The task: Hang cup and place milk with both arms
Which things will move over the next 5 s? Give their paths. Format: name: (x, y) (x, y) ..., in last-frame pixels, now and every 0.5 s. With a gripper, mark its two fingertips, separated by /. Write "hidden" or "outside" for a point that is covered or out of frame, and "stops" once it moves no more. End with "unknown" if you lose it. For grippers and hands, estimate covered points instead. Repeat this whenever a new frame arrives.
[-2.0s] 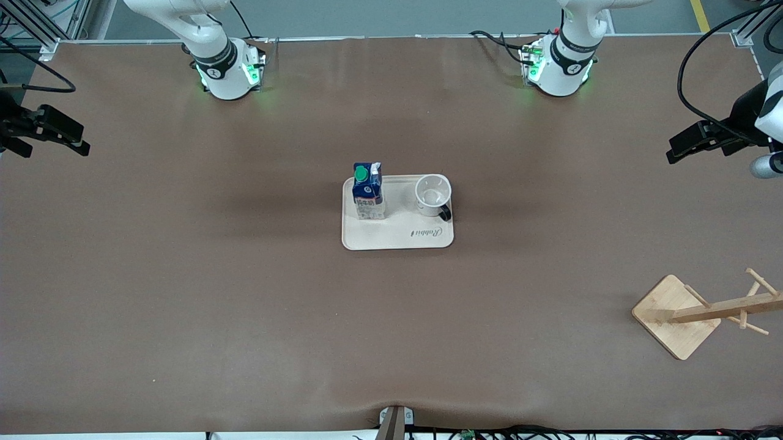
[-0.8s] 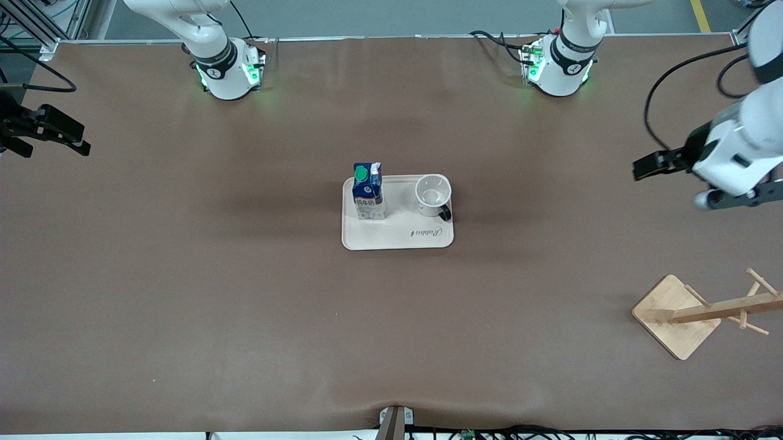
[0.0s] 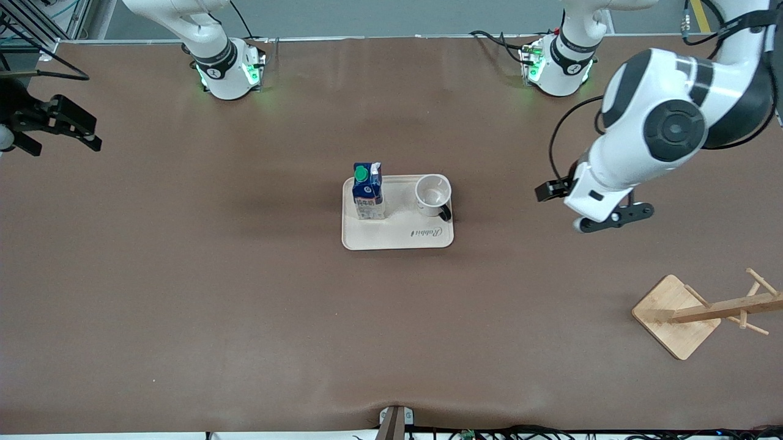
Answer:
white smiley mug: (433, 196) (433, 196) (433, 196) (433, 196) (431, 198) (425, 203) (477, 212) (541, 221) (600, 225) (658, 229) (716, 233)
robot's left gripper: (544, 196)/(584, 186) (485, 204)/(520, 189) (444, 200)/(472, 183) (437, 194)/(459, 179) (434, 192)/(441, 188) (433, 194)/(435, 193) (480, 199)/(482, 198) (552, 212)/(555, 211) (646, 209)/(649, 208) (726, 209)/(730, 209) (747, 231)/(750, 231)
robot's right gripper: (43, 151)/(99, 147) (49, 150)/(105, 145) (44, 150)/(101, 145) (31, 150)/(88, 146) (51, 162)/(106, 158) (48, 166)/(103, 162) (62, 189)/(114, 185) (135, 207)/(175, 200) (219, 216)/(248, 212) (309, 173)/(343, 184) (325, 175)/(362, 178)

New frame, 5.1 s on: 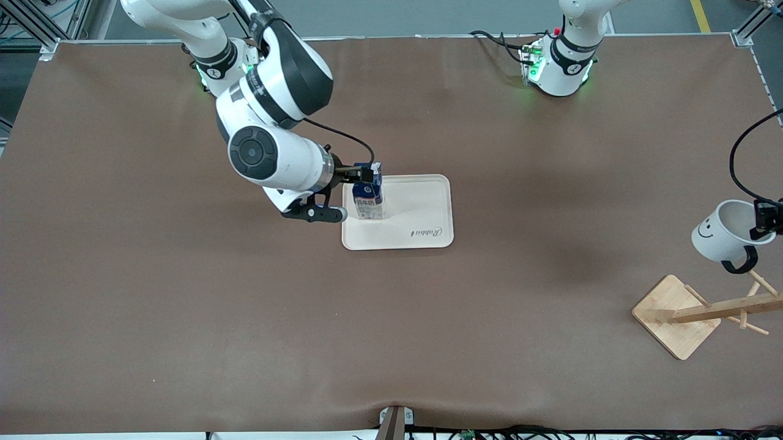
white smiley mug: (727, 233) (731, 238) (736, 241) (740, 261) (737, 298) (735, 278) (730, 288) (729, 289) (734, 282) stops
blue and white milk carton: (368, 191) (368, 191) (368, 191) (369, 191) (366, 193) (327, 197) (259, 205) (194, 211) (166, 215) stops
robot's left gripper: (753, 235)/(756, 236) (758, 244)/(761, 245) (763, 243)/(766, 243) (768, 249)/(773, 250) (761, 245)/outside (740, 230)/(782, 236) (703, 217)/(747, 214) (688, 211)/(733, 207) (682, 204)/(729, 201) (671, 193)/(721, 190) (662, 160)/(714, 159)
robot's right gripper: (329, 175)/(366, 178) (341, 177)/(377, 178) (347, 176)/(381, 177) (352, 179)/(379, 179) (353, 177)/(372, 178) (316, 179)/(336, 181) (231, 189)/(251, 190) (151, 200)/(169, 204) (131, 205)/(150, 209) (143, 204)/(161, 206) (143, 203)/(161, 204)

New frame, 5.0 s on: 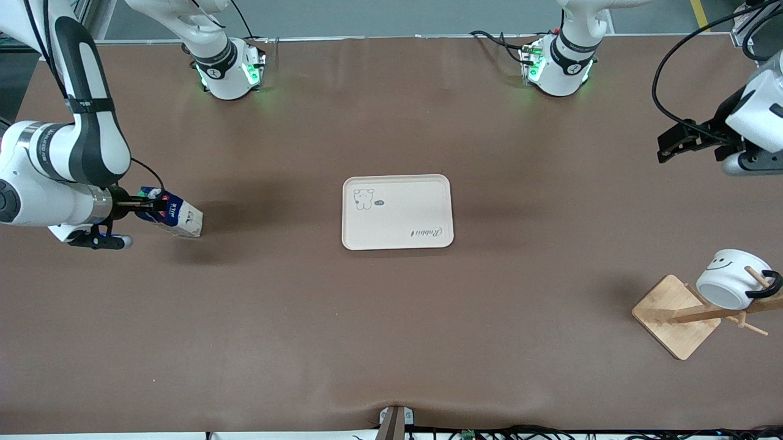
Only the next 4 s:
robot's left gripper: (662, 159)/(714, 157) (666, 144)/(719, 142) (676, 135)/(729, 133) (687, 132)/(740, 129) (684, 131)/(737, 129) (672, 126)/(725, 125) (655, 124)/(708, 124) stops
robot's right gripper: (143, 203)/(161, 204) (139, 201)/(170, 203) (137, 199)/(170, 200) (99, 219)/(138, 219) (50, 233)/(98, 233) (50, 212)/(103, 207) (26, 200)/(77, 195) (39, 163)/(87, 162) (25, 158)/(78, 157)

